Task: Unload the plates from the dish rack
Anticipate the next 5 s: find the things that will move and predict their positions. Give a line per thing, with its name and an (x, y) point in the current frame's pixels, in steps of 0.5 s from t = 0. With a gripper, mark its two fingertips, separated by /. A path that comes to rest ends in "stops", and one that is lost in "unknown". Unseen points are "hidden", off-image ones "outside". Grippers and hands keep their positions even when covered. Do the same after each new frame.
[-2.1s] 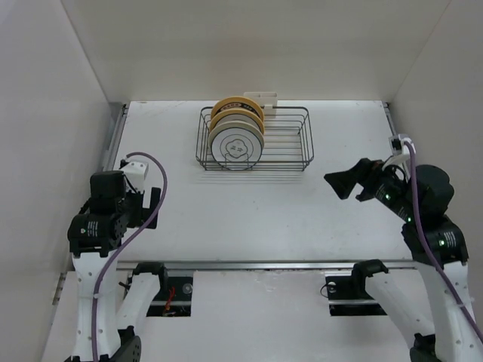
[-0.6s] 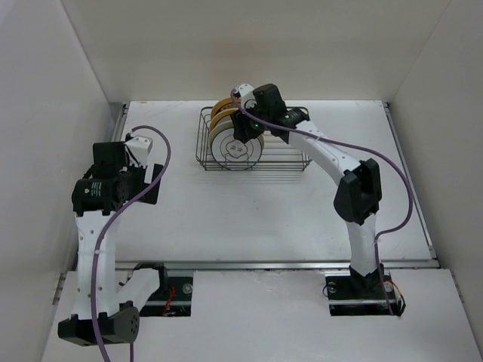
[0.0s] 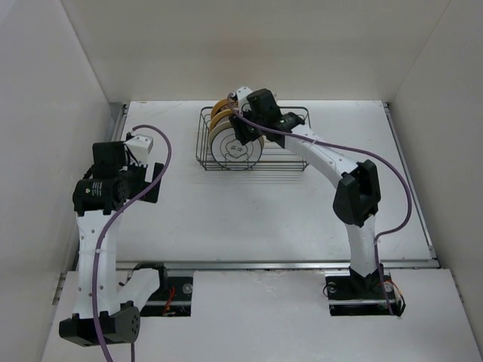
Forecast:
white plate with thin dark rim: (236, 149) (236, 148) (235, 142) (238, 121) (239, 151) (236, 202) (236, 210) stops
cream plate: (236, 142) (236, 141) (233, 137) (231, 131) (231, 131) (231, 131) (231, 135) (232, 137) (233, 134) (235, 126) (251, 129)
white plate with thin dark rim: (237, 136) (236, 135) (234, 132) (232, 126) (232, 126) (232, 126) (233, 129) hidden hidden hidden (234, 135)
yellow plate: (237, 130) (237, 129) (236, 125) (235, 120) (235, 120) (235, 120) (234, 123) (234, 126) (234, 127) (234, 127) hidden
robot's left gripper: (120, 184)/(154, 191) (125, 187)/(157, 195) (127, 189)/(159, 197) (135, 185)/(165, 194) (162, 130)/(182, 131) (188, 132)/(197, 132) (194, 137)/(195, 137) (195, 146)/(197, 146) stops
robot's right gripper: (238, 136)/(249, 128) (242, 137)/(253, 128) (246, 133)/(246, 133) (252, 123)/(252, 123) (269, 130)/(269, 130) (255, 202)/(255, 202) (250, 201)/(262, 196) (244, 132)/(258, 125) (242, 121)/(246, 119) (251, 110)/(255, 108) (287, 110)/(287, 110)

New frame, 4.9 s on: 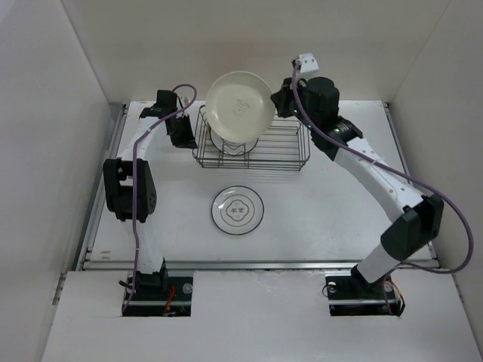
cream plate: (240, 107) (287, 200) (293, 208) (297, 206) stops
white plate with thin dark rim: (234, 134) (235, 136) (235, 136) (235, 136) (235, 136) (235, 136) (236, 137) (237, 141) (237, 143) stops
robot's left gripper: (196, 148)/(197, 147) (190, 158)/(199, 157) (196, 127)/(212, 136) (221, 110)/(231, 122) (223, 110)/(232, 122) (223, 115)/(234, 129) (223, 120)/(226, 125) (222, 121)/(225, 125) (221, 123)/(225, 127) (213, 120)/(228, 134) (193, 112)/(215, 122)
robot's right gripper: (274, 95)/(274, 95) (318, 200)/(318, 200) (326, 218)/(326, 219) (319, 174)/(339, 190) (305, 130)/(327, 141) (301, 135)/(321, 142) (298, 137)/(313, 142) (297, 137)/(310, 141) (295, 137)/(315, 142) (271, 127)/(287, 124) (262, 147)/(272, 144)

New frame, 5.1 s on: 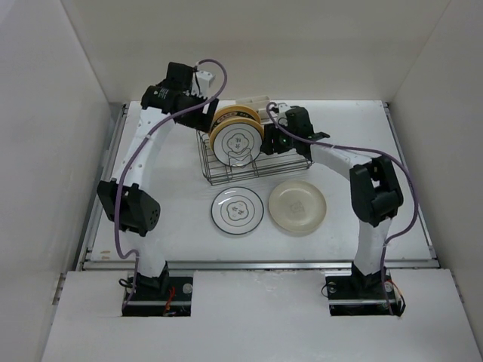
white plate with thin dark rim: (238, 145) (238, 145) (235, 142) (244, 134) (249, 130) (243, 149) (233, 206) (238, 211) stops
robot's left gripper: (187, 121)/(209, 128) (189, 155)/(205, 156) (201, 154)/(203, 154) (201, 148)/(203, 148) (202, 152)/(203, 152) (196, 157)/(208, 156) (188, 139)/(206, 141) (189, 122)/(207, 131) (205, 120)/(219, 130) (212, 123)/(213, 124) (212, 123)/(213, 124)
robot's right gripper: (260, 149)/(271, 146) (258, 147)/(260, 147) (259, 145)/(259, 145) (267, 139)/(267, 139) (273, 136)/(273, 136) (269, 149)/(269, 149) (255, 202)/(257, 201) (252, 199)/(267, 192) (256, 185)/(273, 177) (259, 177)/(278, 171) (260, 176)/(279, 170)

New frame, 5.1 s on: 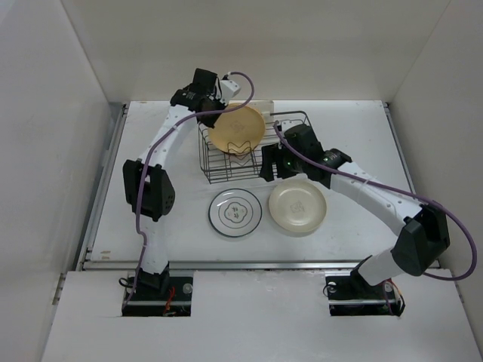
cream plate: (297, 206) (300, 217) (300, 218) (300, 218) (300, 218) (300, 218) (300, 218) hidden hidden hidden hidden
yellow plate: (237, 129) (243, 114) (253, 126) (263, 152) (276, 172) (293, 204) (301, 210) (301, 216) stops
robot's left gripper: (212, 121)/(213, 122) (211, 105)/(213, 106) (228, 123)/(229, 124) (232, 146)/(234, 147) (204, 127)/(227, 136) (188, 138)/(213, 144) (191, 148)/(214, 154) (200, 156)/(205, 157) (198, 141)/(204, 143) (193, 139)/(209, 144) (192, 147)/(205, 148)
robot's right gripper: (261, 174)/(279, 168) (263, 162)/(284, 159) (286, 136)/(310, 135) (282, 150)/(282, 150) (300, 161)/(302, 161) (315, 211)/(317, 212) (316, 212)/(327, 217) (312, 209)/(334, 220) (307, 187)/(328, 194) (263, 133)/(277, 129) (249, 124)/(261, 118)

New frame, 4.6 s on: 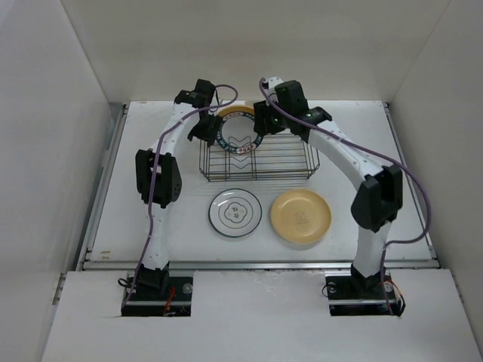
white plate with teal lettered rim: (239, 133) (239, 133) (239, 133) (239, 133) (239, 134) (239, 134) (236, 131) (238, 130) (238, 104) (234, 172) (235, 208)
robot's left gripper: (192, 140)/(208, 145) (195, 147)/(207, 148) (203, 150)/(206, 150) stops
robot's right gripper: (255, 129)/(269, 124) (250, 121)/(262, 114) (249, 119)/(261, 112) (254, 116)/(264, 110) (247, 127)/(258, 120) (246, 124)/(259, 116) (255, 120)/(255, 120) (255, 123)/(256, 122) (260, 103)/(260, 102) (251, 178)/(251, 177) (249, 200)/(256, 195)

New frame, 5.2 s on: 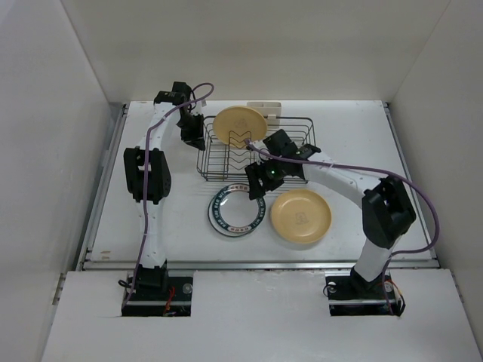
yellow plate: (240, 127) (240, 127) (239, 126) (236, 110) (257, 71) (284, 141) (297, 199) (303, 210) (301, 214) stops
robot's left gripper: (204, 149)/(205, 149) (204, 149)/(205, 149) (204, 149)/(205, 149) (202, 148)/(204, 148) (203, 148)/(204, 148) (206, 148)/(207, 148) (208, 148)/(209, 148) (207, 148)/(208, 148) (203, 148)/(209, 147) (162, 117)/(191, 121) (127, 112)/(159, 115)
robot's right gripper: (250, 198)/(261, 191) (247, 169)/(263, 158) (245, 122)/(263, 112) (257, 114)/(259, 113) (279, 71)/(281, 71) (303, 173)/(304, 173) (311, 219)/(313, 220) (312, 220)/(332, 234) (318, 201)/(340, 217) (379, 135)/(404, 157) (404, 145)/(430, 169)

